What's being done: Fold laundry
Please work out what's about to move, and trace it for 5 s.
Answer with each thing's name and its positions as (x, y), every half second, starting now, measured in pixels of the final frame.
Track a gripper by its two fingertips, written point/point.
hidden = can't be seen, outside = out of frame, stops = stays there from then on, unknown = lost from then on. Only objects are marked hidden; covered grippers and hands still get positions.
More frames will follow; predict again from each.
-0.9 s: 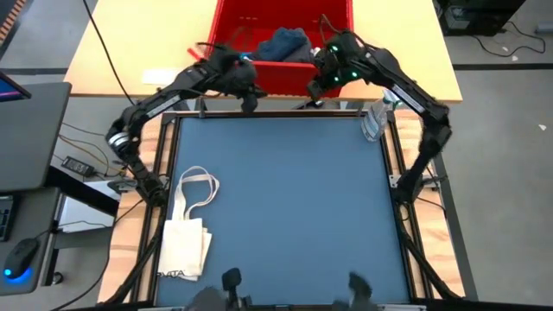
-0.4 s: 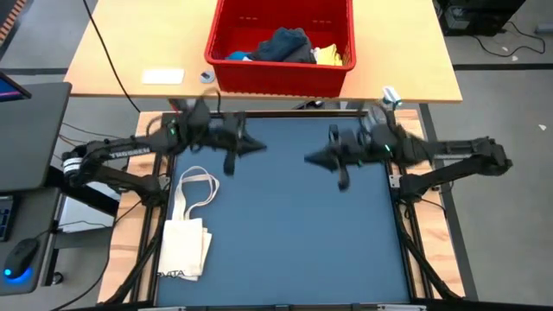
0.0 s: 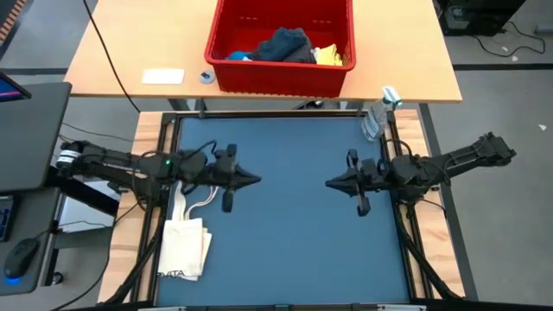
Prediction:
robot's left gripper: (263, 178)/(263, 178) (234, 186)/(234, 186) (223, 187)/(223, 187) (216, 186)/(216, 186) (212, 179)/(212, 179) (217, 180)/(217, 181) stops
robot's right gripper: (325, 183)/(325, 182) (337, 177)/(337, 177) (335, 180)/(335, 180) (341, 181)/(341, 181) (344, 181)/(344, 181) (346, 178)/(346, 178) (346, 188)/(346, 187) stops

